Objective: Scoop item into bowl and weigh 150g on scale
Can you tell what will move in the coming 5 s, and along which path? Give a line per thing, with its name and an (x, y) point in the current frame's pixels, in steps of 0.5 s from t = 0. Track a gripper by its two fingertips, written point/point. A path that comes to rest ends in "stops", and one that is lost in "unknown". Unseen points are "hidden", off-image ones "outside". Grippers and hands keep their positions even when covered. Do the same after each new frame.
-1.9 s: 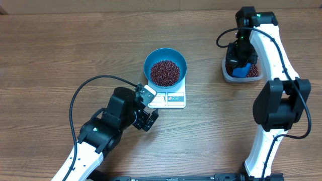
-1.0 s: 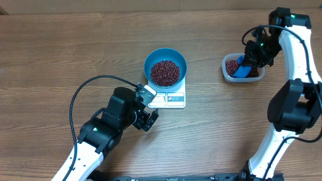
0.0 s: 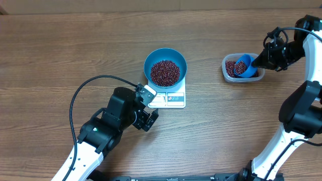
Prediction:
blue plastic scoop: (248, 65) (244, 65) (243, 63) (236, 61) (217, 57) (199, 53) (184, 49) (178, 51) (175, 59) (172, 64) (171, 66)
robot's right gripper: (253, 65)/(253, 65) (250, 65)/(250, 65) (249, 63)/(249, 63) (250, 59)/(250, 59) (234, 53)/(234, 53) (211, 53)/(211, 53) (191, 51)/(191, 51) (186, 52)/(186, 52) (179, 62)/(179, 62) (175, 66)/(175, 66) (174, 68)/(174, 68)

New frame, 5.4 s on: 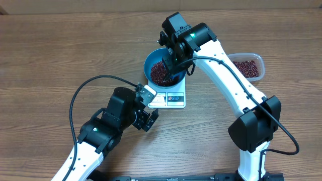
robot's right gripper: (174, 68)/(174, 68) (174, 68)/(174, 68) (175, 68)/(175, 68) (174, 68)/(174, 68) (174, 66)/(174, 66) (176, 66)/(176, 66) (176, 66)/(176, 66) (176, 65)/(176, 65) (174, 67)/(174, 67) (176, 64)/(176, 64) (179, 60)/(179, 60)

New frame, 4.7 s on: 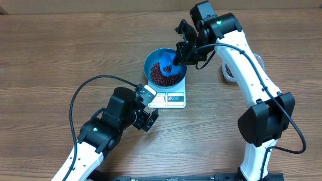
blue plastic scoop: (171, 63) (174, 57) (200, 44) (233, 44) (255, 55) (262, 60) (256, 57) (231, 46) (206, 38) (182, 43) (174, 49)
robot's right gripper: (176, 63)/(176, 63) (182, 58)/(182, 58) (208, 42)/(208, 42) (241, 45)/(241, 45) (259, 57)/(259, 57) (260, 58)/(260, 58) (260, 57)/(260, 57) (244, 53)/(244, 53) (203, 43)/(203, 43) (183, 48)/(183, 48) (182, 52)/(182, 52)

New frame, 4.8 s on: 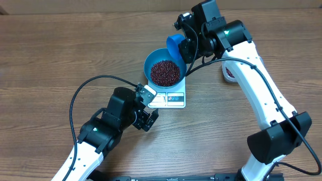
blue plastic scoop: (178, 47) (168, 53) (168, 59) (170, 61) (167, 64) (166, 66) (168, 64) (167, 64) (167, 64) (170, 64) (168, 66)
robot's right gripper: (183, 52)/(183, 52) (173, 57)/(173, 57) (171, 63)/(171, 63) (175, 65)/(175, 65) (172, 70)/(172, 70) (168, 71)/(168, 71) (173, 66)/(173, 66) (172, 65)/(172, 65) (172, 65)/(172, 65) (178, 65)/(178, 65) (179, 66)/(179, 66)

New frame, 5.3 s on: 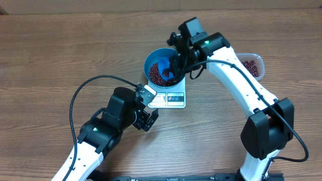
blue plastic scoop: (168, 68) (162, 70) (169, 64) (170, 64) (171, 64) (170, 65) (165, 67) (166, 64) (168, 62) (171, 58) (200, 54)
robot's right gripper: (172, 70)/(172, 70) (168, 70)/(168, 70) (175, 65)/(175, 65) (180, 64)/(180, 64) (175, 68)/(175, 68) (172, 71)/(172, 71) (170, 70)/(170, 70) (179, 62)/(179, 62) (179, 61)/(179, 61) (178, 59)/(178, 59) (194, 44)/(194, 44)

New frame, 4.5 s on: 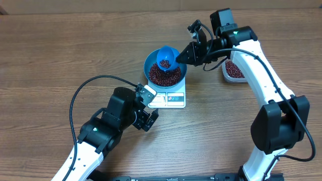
blue plastic scoop: (170, 58) (198, 55) (227, 51) (253, 49) (257, 56) (261, 63) (259, 63) (254, 61) (247, 59) (241, 61) (240, 66)
robot's right gripper: (178, 60)/(178, 60) (192, 46)/(192, 46) (239, 38)/(239, 38) (259, 54)/(259, 54) (262, 59)/(262, 59) (260, 62)/(260, 62) (263, 62)/(263, 62) (258, 58)/(258, 58) (247, 52)/(247, 52) (239, 59)/(239, 59) (238, 61)/(238, 61)

